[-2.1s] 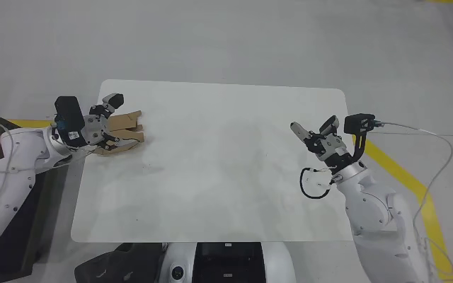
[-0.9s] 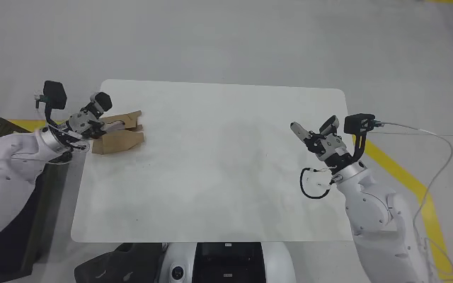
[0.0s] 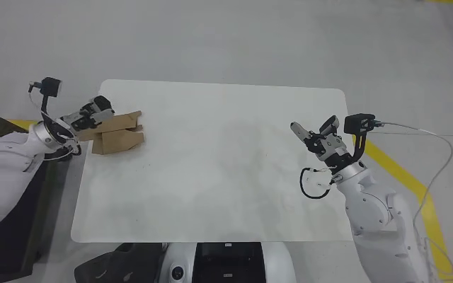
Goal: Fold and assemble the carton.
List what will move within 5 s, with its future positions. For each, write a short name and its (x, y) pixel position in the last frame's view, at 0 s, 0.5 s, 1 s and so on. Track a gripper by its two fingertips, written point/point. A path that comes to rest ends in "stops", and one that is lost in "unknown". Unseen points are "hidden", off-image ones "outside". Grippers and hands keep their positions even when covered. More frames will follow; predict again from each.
brown cardboard carton: (112, 132) (112, 132) (112, 132) (112, 132) (112, 132) (114, 131) (113, 125) (107, 115) (100, 104) (137, 103) (167, 104)
robot's left gripper: (108, 102)/(112, 113) (70, 111)/(69, 99) (56, 128)/(66, 111) (64, 138)/(75, 117) (76, 140)/(84, 117) (82, 135)/(87, 119) (80, 123)/(80, 118) (70, 109)/(70, 109) (60, 87)/(60, 87) (102, 73)/(102, 73) (138, 66)/(138, 66)

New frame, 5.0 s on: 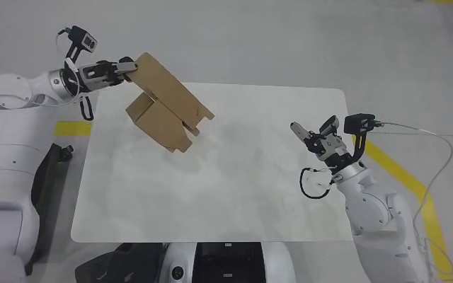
brown cardboard carton: (167, 104) (181, 108) stops
robot's left gripper: (138, 66)/(138, 66) (160, 69)/(160, 69) stops
robot's right gripper: (290, 126)/(322, 118) (290, 126)/(322, 118) (290, 126)/(322, 118) (272, 136)/(302, 127) (262, 150)/(259, 148) (237, 165)/(227, 163) (232, 164)/(224, 163) (213, 161)/(204, 159) (203, 157)/(195, 156) (206, 156)/(196, 154) (205, 154)/(197, 152)

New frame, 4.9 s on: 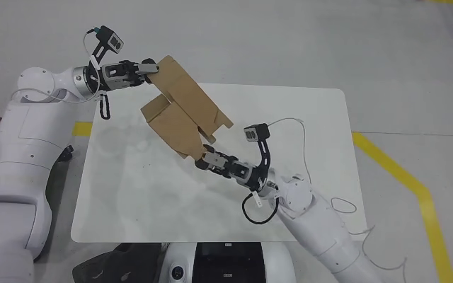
brown cardboard carton: (184, 109) (184, 108) (185, 108) (191, 108) (200, 108) (200, 110) (199, 112) (198, 111) (200, 115) (216, 133) (221, 146)
robot's left gripper: (160, 69)/(160, 69) (160, 69)/(160, 69) (160, 69)/(160, 69) (164, 72)/(163, 72) (167, 79)/(167, 78) (169, 81)/(169, 81) (169, 79)/(169, 79) (168, 78)/(168, 78) (167, 76)/(167, 76) (152, 83)/(139, 72) (165, 122)/(159, 125)
robot's right gripper: (207, 156)/(197, 153) (200, 149)/(195, 149) (197, 147)/(197, 147) (208, 144)/(208, 144) (226, 132)/(226, 132) (235, 123)/(235, 123) (224, 127)/(219, 129) (214, 131)/(210, 132) (214, 129)/(214, 129) (224, 138)/(224, 138) (230, 153)/(230, 153)

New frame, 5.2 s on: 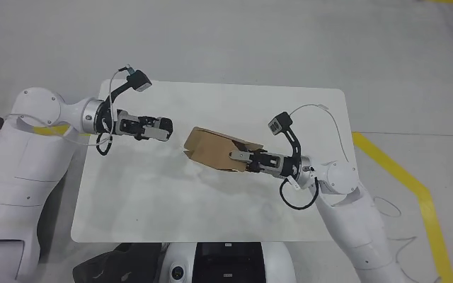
brown cardboard carton: (219, 150) (217, 151) (214, 151) (209, 152) (207, 150) (205, 150) (202, 150) (200, 149) (198, 147) (195, 145) (195, 142)
robot's left gripper: (172, 131)/(167, 137) (173, 132)/(168, 138) (179, 141)/(168, 130) (186, 145)/(174, 130) (187, 152)/(171, 137) (190, 153)/(172, 133) (192, 152)/(178, 137) (192, 150)/(185, 143) (192, 149)/(188, 145) (189, 144)/(189, 144) (185, 137)/(184, 137)
robot's right gripper: (229, 154)/(229, 154) (228, 155)/(227, 155) (223, 158)/(223, 158) (219, 156)/(219, 156) (223, 153)/(222, 153) (218, 156)/(218, 156) (218, 153)/(217, 153) (216, 154)/(216, 154) (216, 155)/(215, 155) (223, 151)/(214, 154) (243, 158)/(217, 159)

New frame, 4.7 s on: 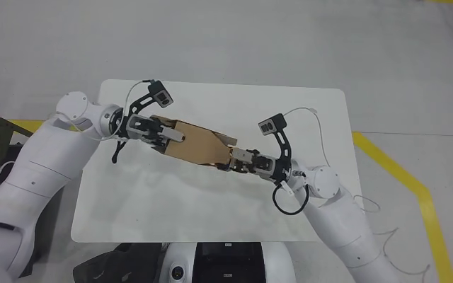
brown cardboard carton: (195, 143) (195, 142) (196, 142) (192, 137) (191, 135) (191, 134) (194, 143) (197, 150) (196, 149) (196, 142) (195, 139)
robot's left gripper: (186, 140)/(186, 139) (187, 140)/(186, 140) (188, 139)/(187, 138) (185, 130)/(185, 130) (187, 129)/(186, 129) (185, 128)/(185, 128) (187, 136)/(187, 136) (192, 149)/(192, 148) (191, 147)/(191, 147) (187, 136)/(187, 136) (196, 140)/(196, 139)
robot's right gripper: (234, 151)/(216, 156) (246, 156)/(218, 154) (255, 156)/(218, 153) (249, 160)/(209, 160) (230, 165)/(193, 166) (228, 163)/(194, 163) (256, 146)/(215, 145) (267, 139)/(224, 137) (264, 142)/(222, 140) (268, 148)/(222, 147) (250, 157)/(205, 154)

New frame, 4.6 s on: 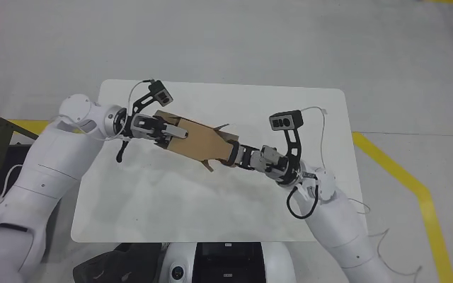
brown cardboard carton: (195, 140) (195, 138) (195, 137) (192, 133) (197, 136) (204, 138) (205, 131) (205, 130) (207, 136) (208, 139) (208, 139)
robot's left gripper: (189, 136)/(189, 136) (197, 141)/(197, 141) (189, 133)/(189, 133) (182, 128)/(182, 127) (185, 129)/(184, 129) (198, 136)/(198, 135) (194, 121)/(194, 121) (195, 120)/(195, 120) (201, 128)/(201, 128) (203, 131)/(202, 131) (203, 132)/(203, 131)
robot's right gripper: (267, 151)/(221, 149) (243, 157)/(201, 154) (263, 148)/(219, 145) (263, 145)/(237, 149) (239, 148)/(222, 154) (232, 151)/(217, 156) (243, 151)/(221, 154) (239, 146)/(220, 150) (235, 147)/(217, 152) (226, 149)/(212, 154) (221, 148)/(211, 153)

